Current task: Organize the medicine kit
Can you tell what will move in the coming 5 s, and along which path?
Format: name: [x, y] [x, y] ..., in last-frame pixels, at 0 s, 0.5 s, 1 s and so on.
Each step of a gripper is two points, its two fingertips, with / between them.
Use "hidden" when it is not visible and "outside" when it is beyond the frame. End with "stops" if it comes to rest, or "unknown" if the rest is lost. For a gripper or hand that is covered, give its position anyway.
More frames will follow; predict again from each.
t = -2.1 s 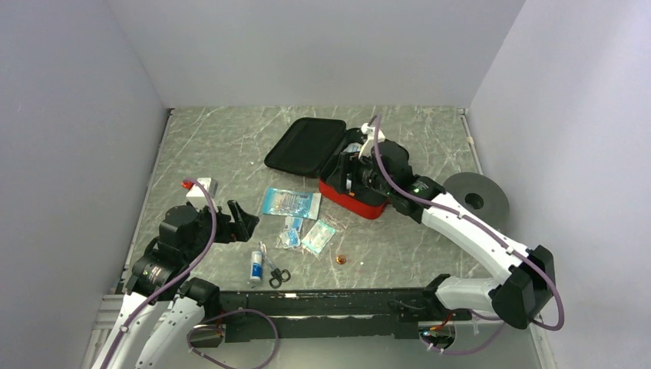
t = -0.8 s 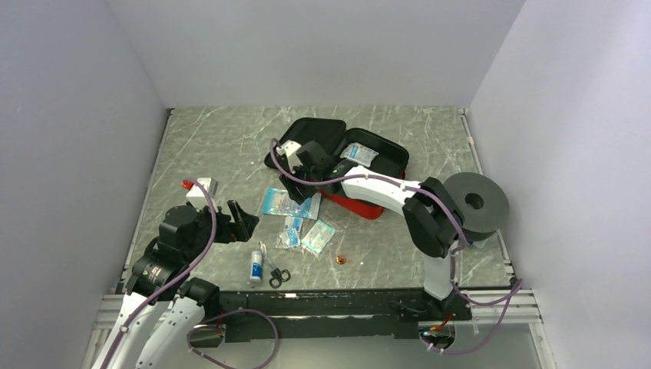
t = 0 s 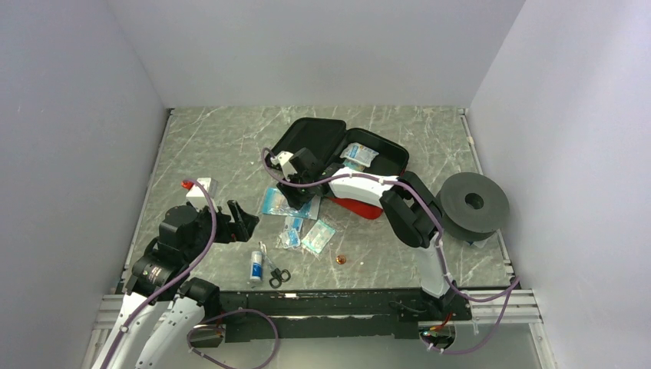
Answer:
large blue plastic packet: [291, 203] [291, 203] [290, 203] [289, 203] [297, 190] [316, 174] [347, 156] [360, 156] [366, 167] [371, 173] [377, 180]
robot's right gripper: [290, 206]/[299, 196] [292, 206]/[299, 198] [294, 201]/[294, 201] [292, 203]/[292, 203] [297, 202]/[297, 201] [320, 173]/[320, 173] [353, 154]/[353, 155] [376, 157]/[376, 157] [376, 164]/[377, 164] [383, 170]/[383, 170] [387, 177]/[387, 177]

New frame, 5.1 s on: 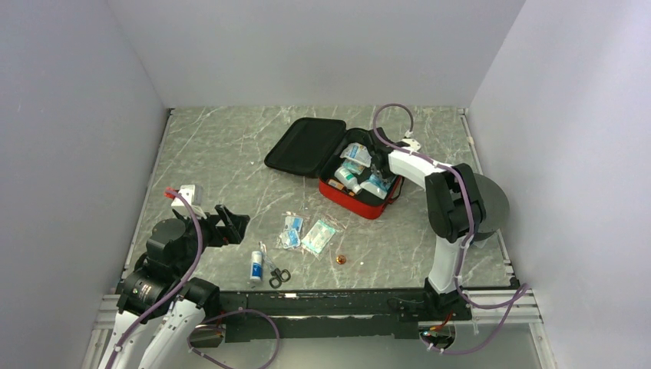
robot's right gripper: [385, 177]/[387, 178] [381, 170]/[390, 178] [377, 155]/[389, 164] [352, 149]/[371, 155] [319, 181]/[340, 178] [296, 214]/[316, 206] [285, 247]/[301, 234] [281, 273]/[292, 260] [286, 271]/[294, 263] [288, 269]/[292, 266] [294, 268]/[295, 267]

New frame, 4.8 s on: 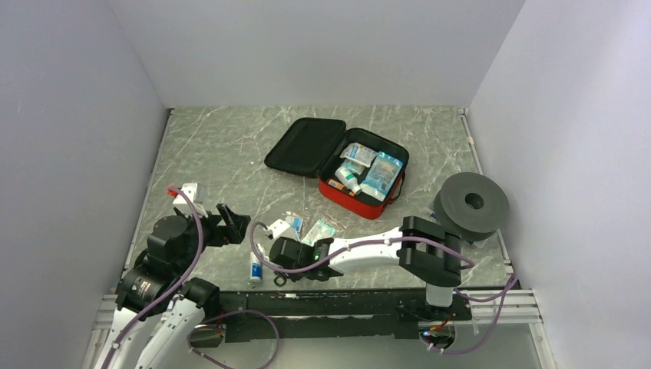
black-handled scissors: [277, 267] [290, 266] [293, 264] [289, 261] [284, 257] hidden hidden [292, 242] [292, 242] stops
small clear bag of blue sachets: [291, 231] [291, 231] [291, 230] [292, 229] [296, 224] [304, 218] [308, 217] [309, 216] [310, 216] [313, 215] [316, 215]
robot's left gripper: [221, 216]/[248, 216] [234, 225]/[259, 225] [250, 246]/[272, 244] [258, 257]/[279, 254] [260, 258]/[283, 255] [261, 257]/[284, 254] [266, 255]/[287, 252] [275, 251]/[291, 249] [281, 252]/[294, 250] [289, 251]/[294, 250] [292, 249]/[296, 249]
robot's right gripper: [291, 268]/[291, 268] [303, 266]/[304, 266] [313, 267]/[313, 267] [299, 265]/[299, 265] [295, 258]/[295, 258] [303, 252]/[304, 252] [304, 252]/[304, 252] stops

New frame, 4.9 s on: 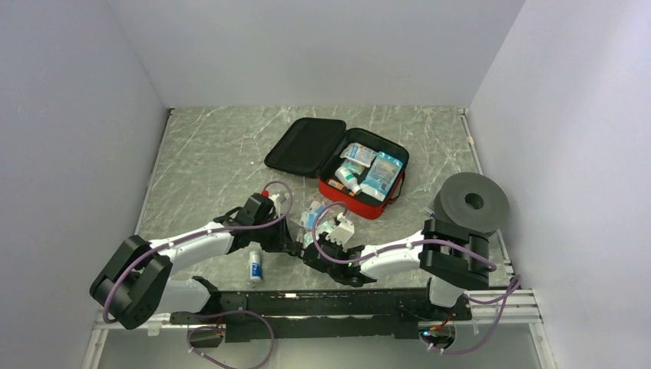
robot's left gripper: [292, 249]/[296, 249] [293, 249]/[293, 249] [290, 249]/[290, 249] [286, 251]/[286, 251] [286, 255]/[286, 255] [283, 254]/[283, 254] [281, 250]/[281, 250] [280, 250]/[280, 250] [280, 250]/[280, 250] [280, 250]/[280, 250] [284, 256]/[284, 256]
robot's right gripper: [308, 253]/[308, 253] [306, 253]/[307, 253] [316, 252]/[326, 253] [321, 249]/[333, 246] [315, 242]/[334, 233] [300, 232]/[322, 234] [298, 217]/[316, 225] [296, 209]/[305, 214] [299, 209]/[299, 210] [294, 207]/[312, 214] [320, 215]/[336, 212]

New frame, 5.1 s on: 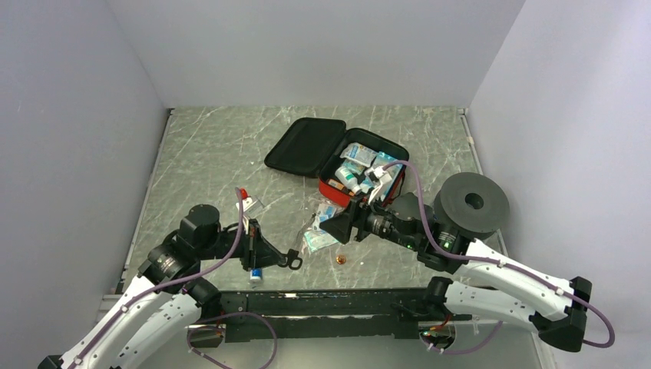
black-handled scissors: [295, 252] [299, 256] [299, 258] [299, 260] [300, 259] [315, 241] [349, 196] [367, 177] [370, 178] [369, 185] [370, 188]
robot's left gripper: [285, 258]/[285, 258] [287, 263]/[287, 263] [287, 266]/[287, 266] [287, 266]/[287, 266] [287, 259]/[289, 269] [265, 230]/[280, 247] [241, 225]/[265, 235] [236, 226]/[260, 237] stops
robot's right gripper: [321, 223]/[335, 215] [313, 246]/[320, 233] [308, 241]/[313, 231] [307, 238]/[307, 236] [307, 237]/[307, 237] [323, 227]/[323, 227] [362, 182]/[362, 182] [379, 156]/[380, 156] [374, 165]/[374, 165] [369, 178]/[369, 178] [372, 178]/[375, 178]

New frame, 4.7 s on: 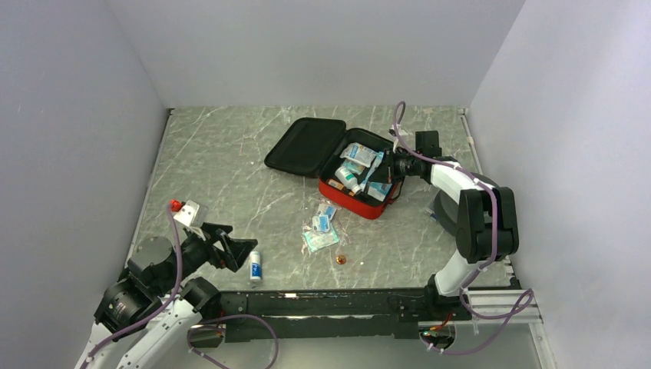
robot's right gripper: [370, 179]/[370, 179] [375, 174]/[381, 173] [384, 160]/[392, 159] [355, 178]/[362, 173] [329, 209]/[336, 203] [317, 223]/[330, 216] [321, 218]/[346, 213] [321, 232]/[347, 228] [333, 251]/[354, 249] [333, 259]/[353, 254] [334, 260]/[349, 256]

